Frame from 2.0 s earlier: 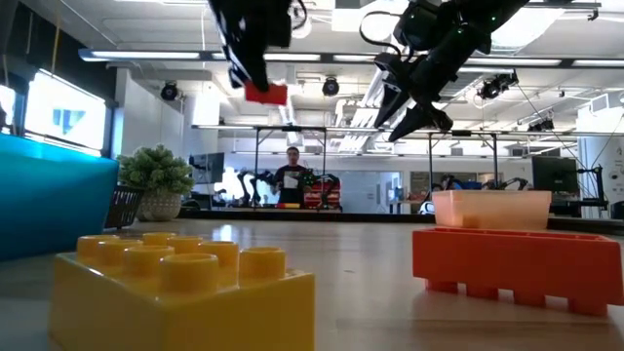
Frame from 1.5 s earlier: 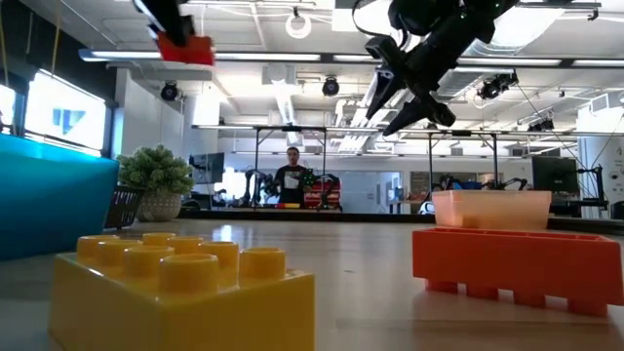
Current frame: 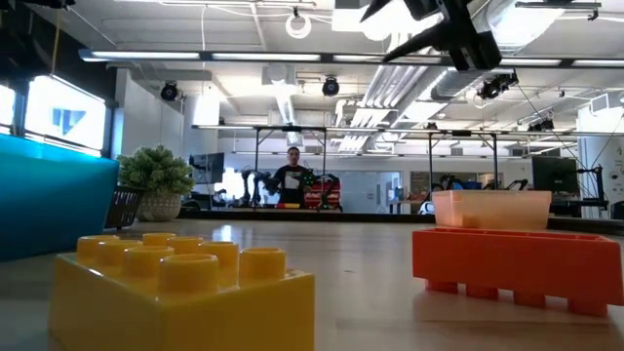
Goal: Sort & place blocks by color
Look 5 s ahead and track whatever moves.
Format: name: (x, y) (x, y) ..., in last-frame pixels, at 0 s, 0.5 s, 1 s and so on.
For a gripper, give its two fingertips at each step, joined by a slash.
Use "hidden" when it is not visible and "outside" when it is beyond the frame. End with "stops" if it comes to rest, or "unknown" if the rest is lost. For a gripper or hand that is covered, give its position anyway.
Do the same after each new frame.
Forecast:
robot's left gripper: outside outside outside outside (7, 93)/outside (19, 94)/outside (24, 89)/outside (32, 71)/outside (42, 73)/(12, 27) (47, 74)/(19, 30) (48, 74)/(21, 30)
robot's right gripper: (362, 28)/(382, 61) outside outside/(354, 6) (394, 25)/(415, 57) (568, 45)/(564, 63) outside outside outside outside outside outside

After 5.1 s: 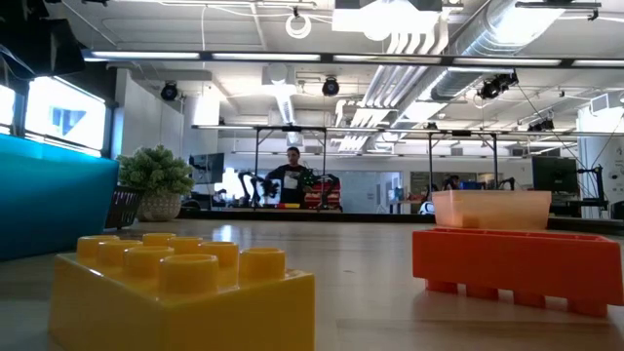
red toy block: hidden hidden hidden (459, 103) (338, 66) (293, 49) (289, 20) (284, 3) stops
robot's left gripper: (49, 74)/(21, 31) (50, 74)/(22, 31) (73, 77)/(52, 38) (151, 50)/(143, 12) (227, 37)/(233, 1) (245, 51)/(255, 20) (255, 33)/(262, 4) (277, 25)/outside (275, 28)/(277, 1) (274, 29)/(274, 3) (274, 21)/outside
robot's right gripper: outside outside outside (437, 102)/(445, 126) (298, 47)/(306, 67) (279, 45)/(284, 56) (277, 8)/(282, 18) outside/(275, 1) outside/(275, 3) outside/(280, 4) (272, 2)/(278, 10)

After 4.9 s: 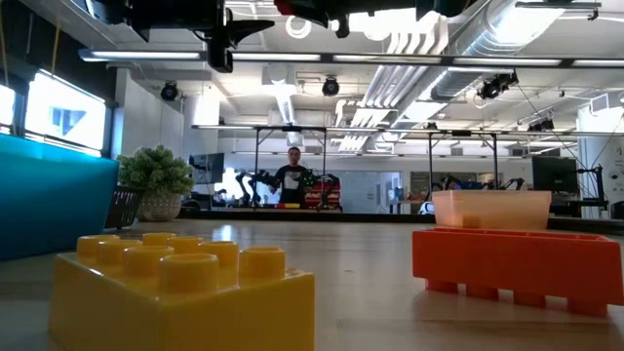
red toy block: (285, 5) (271, 10) (265, 11) (259, 13) (253, 20) (247, 27) (182, 68) (111, 109) (79, 120) (71, 141) (71, 144)
robot's left gripper: (274, 21)/outside (274, 21)/outside (274, 19)/outside (273, 16)/outside (271, 21)/(271, 5) (265, 29)/(265, 13) (208, 82)/(214, 68) (117, 125)/(126, 118) (93, 133)/(101, 127) (85, 155)/(92, 153) (81, 160)/(91, 157)
robot's right gripper: outside/(280, 6) (262, 7)/(267, 14) (252, 10)/(257, 16) (252, 12)/(259, 18) (252, 21)/(264, 35) (259, 31)/(272, 42) (268, 31)/(280, 44) (268, 38)/(282, 54) (273, 46)/(288, 68) (286, 31)/(305, 64) (373, 62)/(402, 92)

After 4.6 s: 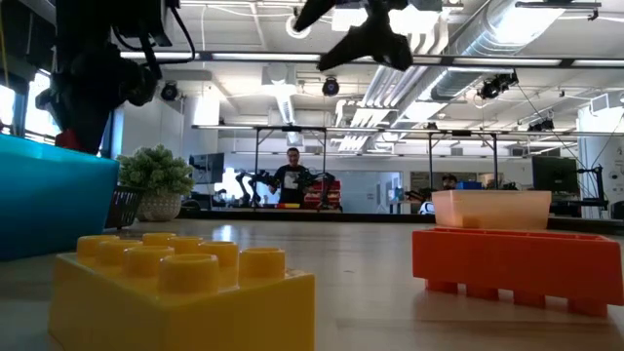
robot's left gripper: (85, 158)/(93, 155) (81, 160)/(91, 157) (85, 160)/(93, 158) (81, 160)/(93, 157) (76, 160)/(94, 155) (90, 159)/(106, 151) (84, 155)/(99, 145) (86, 153)/(103, 140) (114, 147)/(130, 131) stops
robot's right gripper: (298, 34)/(318, 68) (387, 61)/(417, 93) outside/(442, 54) (449, 42)/(461, 83) (460, 76)/(467, 104) (416, 3)/(437, 59) (466, 26)/(483, 87) (510, 9)/(518, 80) (484, 39)/(497, 117) (486, 189)/(500, 221) (525, 289)/(537, 296)

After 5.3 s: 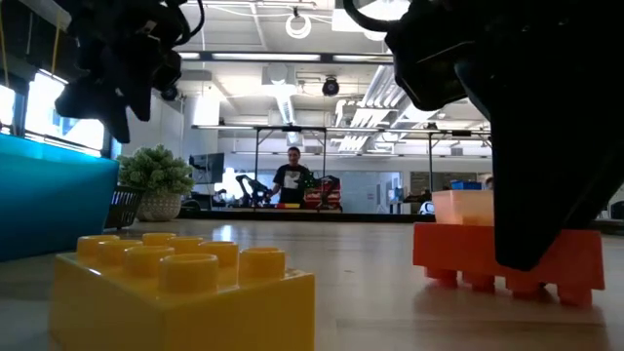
orange toy block: (509, 261) (381, 138) (270, 37) (225, 29) (218, 27) (212, 25) (166, 7) hidden hidden hidden hidden
robot's left gripper: (128, 143)/(145, 124) (159, 114)/(175, 85) (197, 59)/(215, 20) (194, 49)/(212, 7) (200, 52)/(216, 14) (204, 40)/(209, 25) (150, 14)/outside outside outside outside outside
robot's right gripper: (517, 290)/(527, 292) (372, 142)/(388, 157) (271, 45)/(285, 59) (223, 33)/(237, 48) (206, 24)/(221, 39) (206, 24)/(224, 42) outside/(232, 29) outside/(276, 14) outside/(239, 76) (167, 23)/(252, 111) (158, 10)/(245, 99)

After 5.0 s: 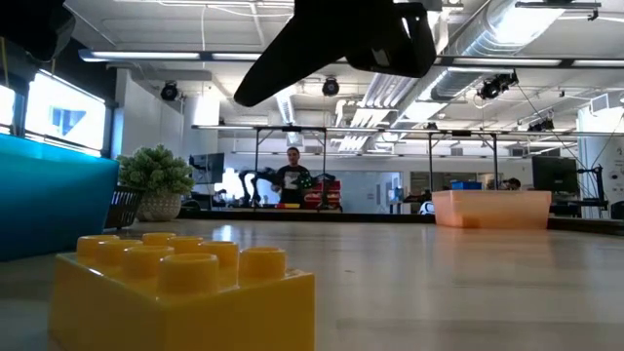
yellow toy block: (181, 300) (181, 300) (206, 295) (281, 277) (346, 262) (347, 262) (351, 248) (362, 186) (378, 159) (395, 133) (420, 124)
robot's left gripper: outside outside outside outside outside outside outside outside (6, 109)/(7, 76) (69, 116)/(78, 89) (120, 126)/(136, 106)
robot's right gripper: (157, 9)/(245, 99) (156, 61)/(259, 149) (149, 241)/(273, 275) (263, 287)/(342, 290) (316, 217)/(367, 217) (329, 273)/(384, 262) (358, 283)/(384, 276) (362, 186)/(383, 187) (353, 120)/(364, 119) (374, 101)/(379, 98) (427, 132)/(432, 127)

